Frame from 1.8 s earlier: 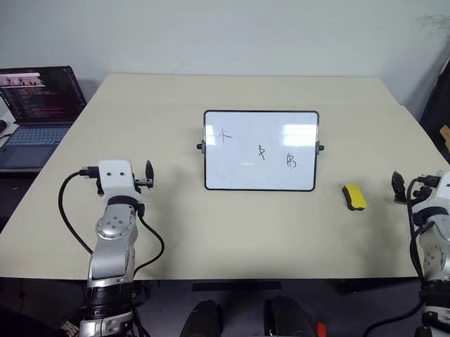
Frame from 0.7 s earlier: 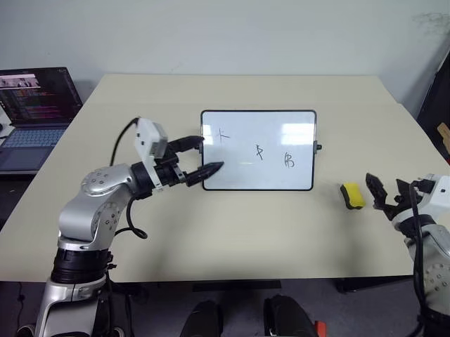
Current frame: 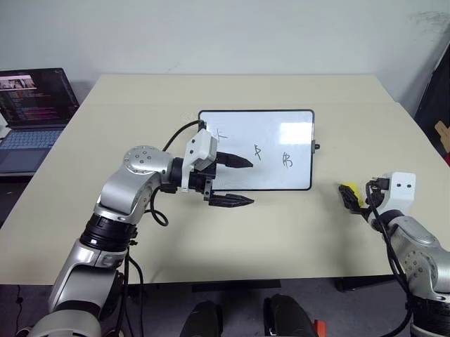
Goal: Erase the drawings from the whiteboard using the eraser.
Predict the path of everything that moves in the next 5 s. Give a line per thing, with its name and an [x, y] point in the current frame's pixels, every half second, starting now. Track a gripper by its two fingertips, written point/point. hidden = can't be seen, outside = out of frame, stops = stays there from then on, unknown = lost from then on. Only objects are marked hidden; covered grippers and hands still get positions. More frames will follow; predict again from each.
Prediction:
yellow and black eraser: [353, 196] [353, 195] [352, 194] [335, 192] [272, 160] [226, 132] [219, 133] [223, 135] [225, 137] [226, 138] [238, 123]
left gripper: [255, 201]/[254, 166] [251, 200]/[248, 166] [247, 199]/[241, 166] [231, 179]/[218, 152] [209, 156]/[187, 136] [204, 155]/[182, 137] [205, 157]/[183, 139] [207, 159]/[185, 141] [208, 160]/[187, 143] stops
right gripper: [339, 185]/[370, 184] [339, 185]/[366, 184] [339, 184]/[361, 183] [321, 184]/[340, 183] [259, 158]/[276, 152] [216, 133]/[231, 124] [209, 134]/[223, 125] [214, 136]/[227, 127] [216, 138]/[229, 129] [217, 139]/[230, 130] [229, 124]/[242, 115]

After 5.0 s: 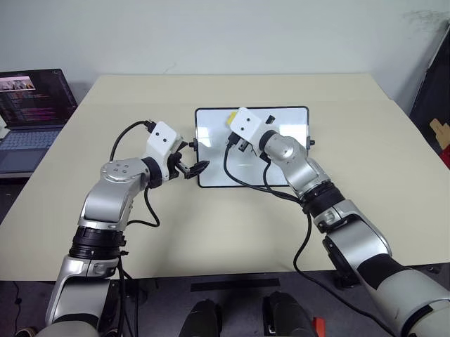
yellow and black eraser: [238, 123] [274, 140] [280, 159] [282, 166] [262, 140] [261, 157] [259, 158] [258, 159] [265, 147] [266, 148] [269, 153]
left gripper: [210, 161]/[188, 143] [209, 173]/[188, 155] [218, 174]/[198, 155] [226, 173]/[207, 154] [228, 171]/[209, 151] [224, 173]/[205, 153] [224, 174]/[205, 154] [224, 175]/[205, 156] [226, 175]/[207, 156] stops
right gripper: [229, 124]/[242, 115] [257, 138]/[275, 131] [265, 156]/[282, 149] [269, 164]/[285, 156] [253, 141]/[267, 131] [252, 159]/[266, 149] [251, 160]/[264, 150] [250, 161]/[263, 152] [256, 149]/[270, 139] [256, 150]/[271, 139] [255, 152]/[271, 144]

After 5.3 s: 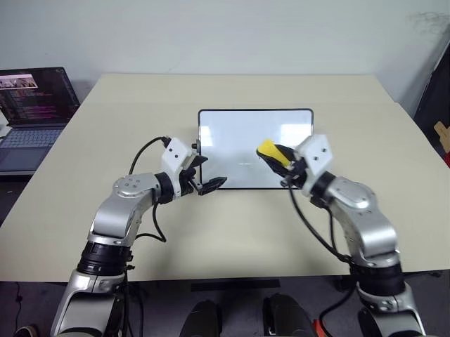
yellow and black eraser: [274, 154] [289, 164] [294, 165] [290, 156] [288, 170] [294, 158] [290, 169] [270, 166] [253, 159] [270, 173] [268, 160]
left gripper: [228, 178]/[209, 159] [234, 187]/[217, 166] [245, 190]/[229, 166] [243, 187]/[228, 164] [242, 188]/[227, 165] [242, 189]/[227, 166] [240, 187]/[224, 165] [230, 181]/[211, 162] [218, 176]/[196, 159] stops
right gripper: [256, 151]/[274, 144] [274, 161]/[291, 154] [283, 163]/[297, 155] [279, 154]/[294, 148] [279, 169]/[293, 162] [286, 158]/[301, 151] [281, 169]/[296, 161] [262, 167]/[275, 158] [245, 161]/[258, 151] [261, 175]/[275, 166] [257, 161]/[272, 152]

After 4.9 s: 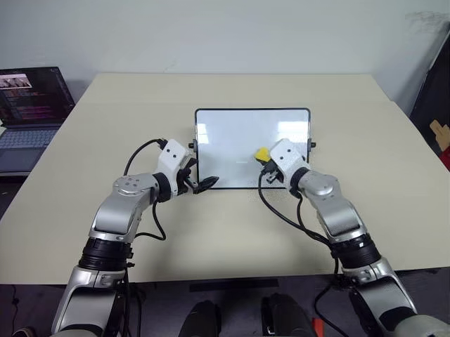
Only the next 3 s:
yellow and black eraser: [266, 159] [272, 166] [275, 170] [332, 179] [356, 191] stops
left gripper: [219, 177]/[198, 160] [223, 177]/[203, 160] [229, 177]/[210, 159] [266, 188]/[253, 160] [304, 205]/[300, 170] [299, 206]/[294, 171] [217, 183]/[191, 169]
right gripper: [256, 159]/[271, 151] [261, 166]/[276, 158] [263, 169]/[279, 162] [319, 176]/[337, 172] [344, 180]/[366, 177] [344, 164]/[374, 161] [325, 185]/[357, 183]

